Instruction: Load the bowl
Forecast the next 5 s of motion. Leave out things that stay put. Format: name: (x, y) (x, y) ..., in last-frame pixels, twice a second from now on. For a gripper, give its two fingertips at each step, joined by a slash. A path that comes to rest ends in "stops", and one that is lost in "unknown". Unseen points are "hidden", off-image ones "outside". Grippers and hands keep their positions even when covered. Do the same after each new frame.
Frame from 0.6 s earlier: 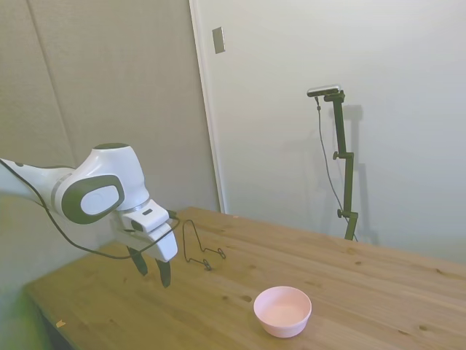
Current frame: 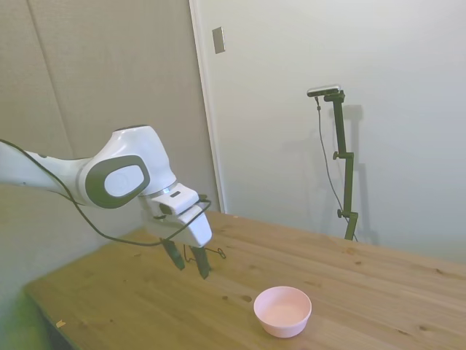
pink bowl: (282, 311) (282, 311) (282, 311) (282, 311) (281, 310) (280, 310) (255, 271) (231, 232) (221, 226) (214, 228) (208, 230)
gripper: (211, 273)/(189, 266) (266, 288)/(241, 281) (277, 308)/(253, 297) (279, 313)/(257, 303) (272, 311)/(261, 306) (265, 304)/(263, 303) (233, 254)/(233, 254) (214, 219)/(214, 219) (197, 217)/(197, 217) (198, 222)/(198, 222) (193, 219)/(193, 218)

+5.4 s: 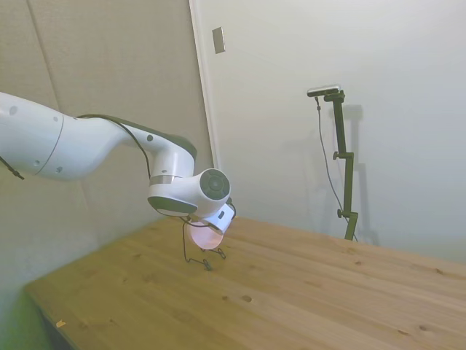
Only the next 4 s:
pink bowl: (206, 231) (204, 235) (203, 237) (202, 240) stops
gripper: (193, 220)/(193, 220) (192, 223)/(192, 223) (192, 225)/(192, 225) (191, 228)/(191, 228) (191, 230)/(191, 230) (193, 234)/(187, 230) (192, 229)/(179, 218) (193, 229)/(172, 212) (183, 252)/(162, 233)

